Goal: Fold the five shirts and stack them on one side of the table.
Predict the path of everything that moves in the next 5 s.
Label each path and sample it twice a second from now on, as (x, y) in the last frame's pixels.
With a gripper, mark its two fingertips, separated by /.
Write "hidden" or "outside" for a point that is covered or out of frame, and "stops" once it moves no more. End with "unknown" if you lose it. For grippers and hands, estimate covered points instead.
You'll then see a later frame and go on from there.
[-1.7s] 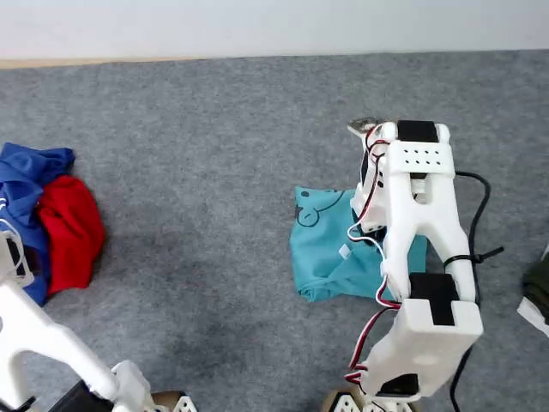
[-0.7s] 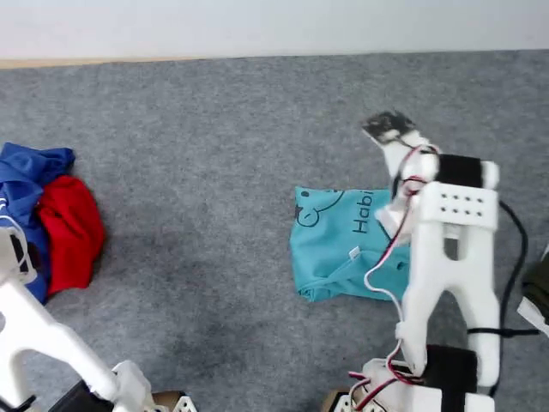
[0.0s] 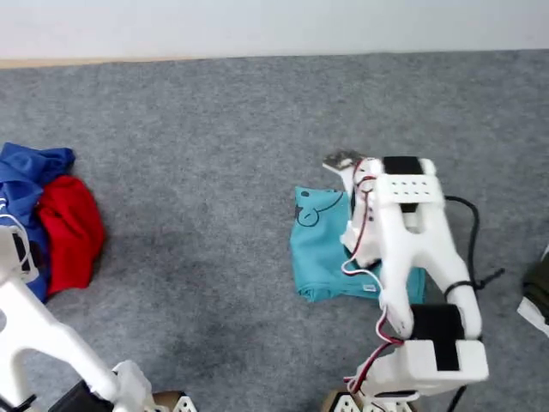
teal printed shirt: (358, 244) (358, 244) (358, 244) (358, 244) (358, 244) (359, 247) (359, 247) (359, 246) (359, 246) (360, 243) (360, 228)
left gripper: (22, 273)/(10, 280) (22, 273)/(10, 280) (26, 281)/(14, 287) (31, 290)/(19, 297) (35, 295)/(23, 302) stops
right gripper: (367, 261)/(375, 255) (404, 272)/(412, 267) (401, 280)/(409, 275) (388, 288)/(395, 282) (388, 278)/(395, 273) (377, 287)/(385, 282) (398, 237)/(406, 231) (413, 197)/(423, 195) (397, 198)/(407, 196) (399, 191)/(409, 190) (405, 170)/(415, 168)

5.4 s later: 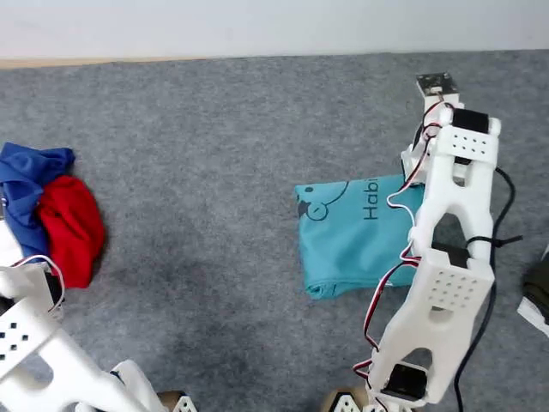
teal printed shirt: (365, 233) (365, 235) (365, 235) (365, 235) (365, 235) (365, 235) (364, 236) (363, 230) (369, 206) (372, 192) (371, 191)
right gripper: (417, 179)/(426, 178) (412, 175)/(424, 173) (391, 206)/(415, 199) (393, 215)/(428, 210) (395, 215)/(436, 213) (393, 228)/(434, 225) (390, 235)/(429, 232) (392, 224)/(426, 218) (398, 196)/(428, 181) (399, 176)/(426, 155) (396, 166)/(430, 156)

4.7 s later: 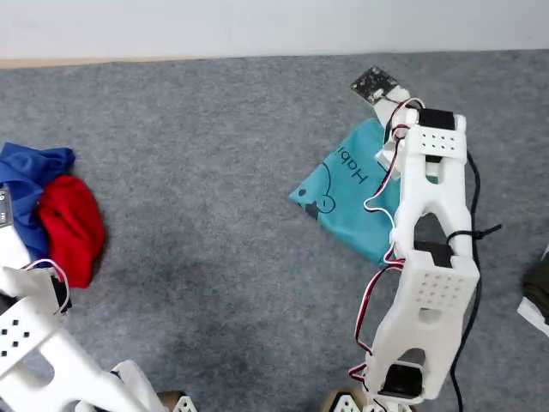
right gripper: (398, 172)/(425, 152) (395, 161)/(433, 159) (379, 190)/(420, 199) (374, 207)/(414, 219) (374, 229)/(413, 240) (383, 225)/(420, 236) (397, 202)/(433, 215) (397, 195)/(434, 204) (389, 190)/(427, 205) (371, 177)/(411, 204) (367, 175)/(405, 204)

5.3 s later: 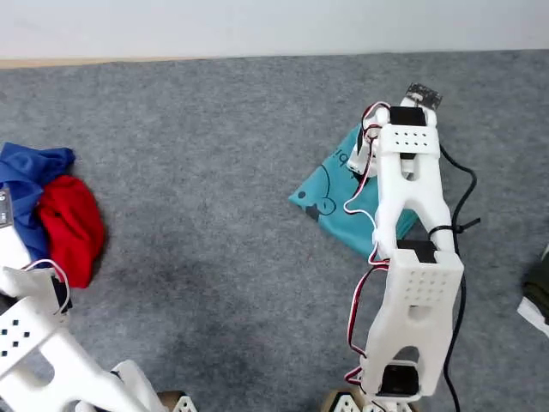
teal printed shirt: (370, 191) (369, 191) (369, 188) (370, 181) (403, 173) (468, 174) (536, 203) (547, 226) (547, 262) (547, 283) (547, 287)
right gripper: (365, 174)/(401, 204) (363, 186)/(394, 209) (367, 184)/(391, 201) (375, 173)/(390, 184) (415, 153)/(427, 160) (485, 155)/(495, 163) (539, 191)/(541, 201) outside outside outside outside

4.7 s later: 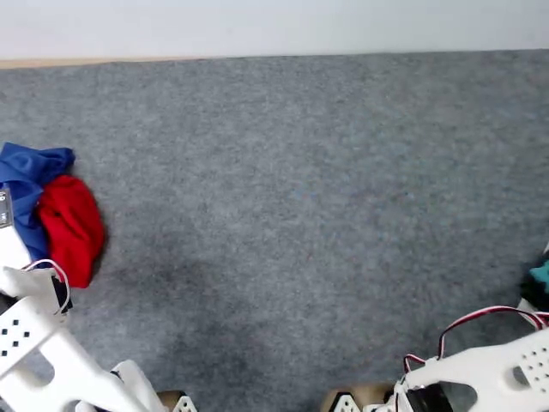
left gripper: (41, 299)/(29, 305) (44, 300)/(32, 306) (44, 300)/(32, 306) (44, 300)/(32, 306) (44, 300)/(32, 306) (44, 300)/(32, 306) (44, 300)/(32, 306) (28, 284)/(17, 290) (13, 268)/(3, 275) (10, 249)/(2, 255) (7, 231)/(1, 235)

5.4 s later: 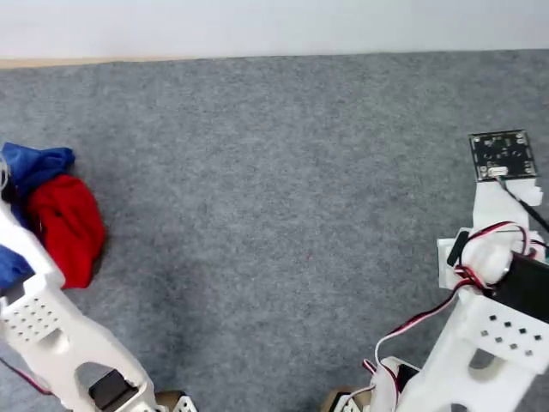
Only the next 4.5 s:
blue shirt: (14, 213) (116, 179) (218, 146) (208, 185) (206, 192) (206, 192) (206, 192) (214, 187) (262, 176) (338, 183)
left gripper: (5, 216)/(1, 220) (92, 166)/(86, 168) (178, 116)/(172, 116) (95, 171)/(84, 172) (54, 186)/(41, 188) (50, 198)/(36, 200) (50, 200)/(37, 203) (53, 204)/(39, 207) stops
right gripper: (459, 261)/(469, 260) (459, 261)/(469, 260) (459, 261)/(469, 260) (410, 255)/(421, 251) (331, 217)/(346, 208) (282, 198)/(301, 184) (274, 200)/(285, 192) (281, 168)/(287, 162) (333, 100)/(339, 95) (415, 89)/(421, 84)

